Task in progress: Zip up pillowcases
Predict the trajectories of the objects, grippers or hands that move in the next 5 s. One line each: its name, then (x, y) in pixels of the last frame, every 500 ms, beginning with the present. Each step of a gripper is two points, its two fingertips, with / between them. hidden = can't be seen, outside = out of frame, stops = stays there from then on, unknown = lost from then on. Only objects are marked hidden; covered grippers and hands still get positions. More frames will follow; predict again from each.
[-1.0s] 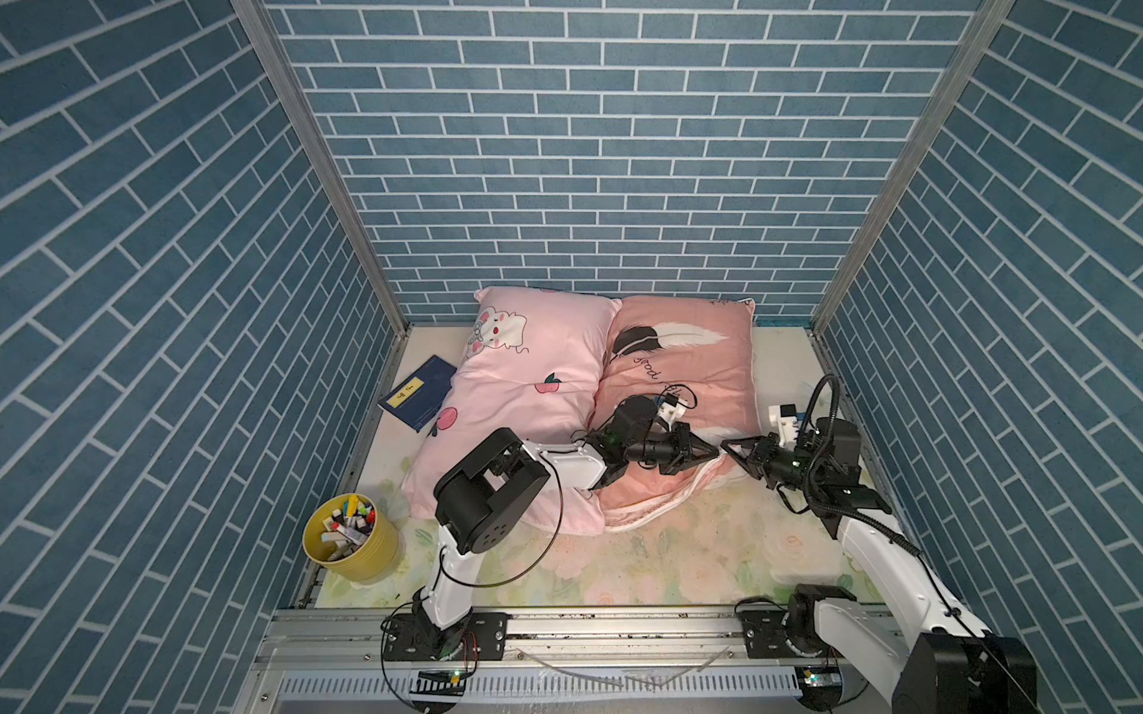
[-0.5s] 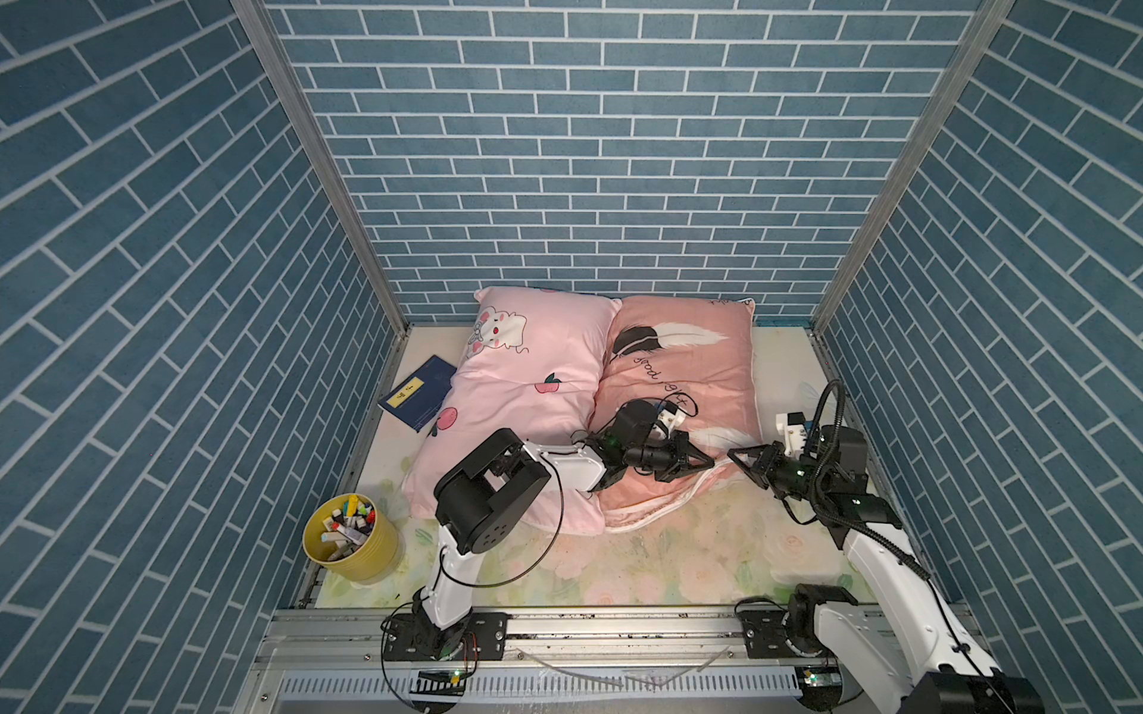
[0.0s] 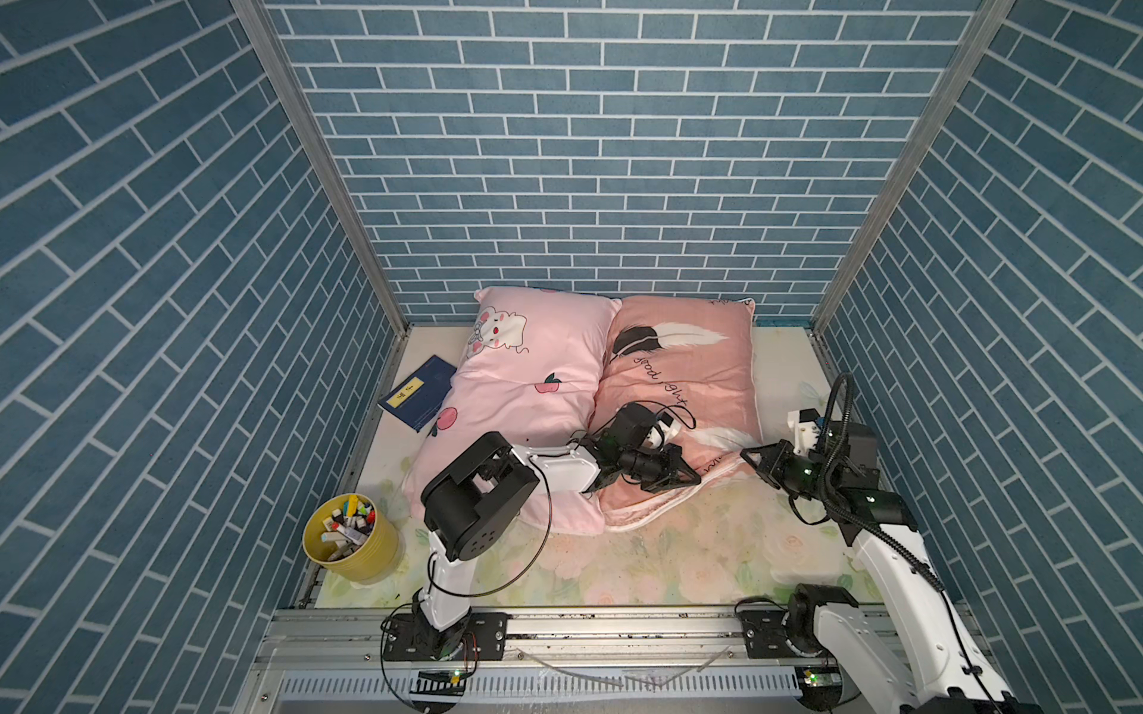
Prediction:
left gripper: (702, 478)/(700, 482) (689, 491)/(688, 494) (672, 505)/(670, 509) (656, 514)/(653, 517) (636, 521)/(633, 525) (627, 523)/(623, 527) (590, 468)/(596, 471) (542, 392)/(562, 395) (487, 382)/(516, 386) (454, 394)/(500, 397) (434, 406)/(490, 403)
right gripper: (739, 453)/(741, 450) (750, 453)/(752, 450) (761, 454)/(762, 450) (773, 456)/(775, 451) (783, 460)/(785, 454) (787, 461)/(789, 455) (790, 434)/(798, 425) (792, 398)/(810, 385) (787, 398)/(810, 385) (784, 404)/(813, 387) (774, 424)/(837, 430)

